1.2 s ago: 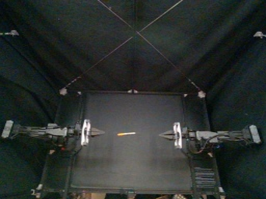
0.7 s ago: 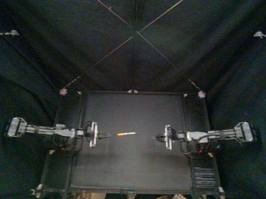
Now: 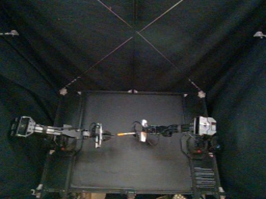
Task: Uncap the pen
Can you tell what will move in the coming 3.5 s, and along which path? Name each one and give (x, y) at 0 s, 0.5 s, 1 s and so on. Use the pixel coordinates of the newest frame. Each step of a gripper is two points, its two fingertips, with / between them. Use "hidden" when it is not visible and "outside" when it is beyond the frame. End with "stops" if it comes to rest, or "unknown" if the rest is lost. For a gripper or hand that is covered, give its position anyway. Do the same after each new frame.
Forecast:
robot's left gripper: (113, 133)/(113, 139) (114, 133)/(113, 139) (119, 130)/(119, 139) (122, 130)/(122, 139) (123, 131)/(123, 140) (123, 132)/(123, 140) (124, 134)/(123, 143) (124, 135)/(123, 140)
robot's right gripper: (135, 138)/(136, 129) (135, 137)/(135, 133) (136, 138)/(136, 135) stops

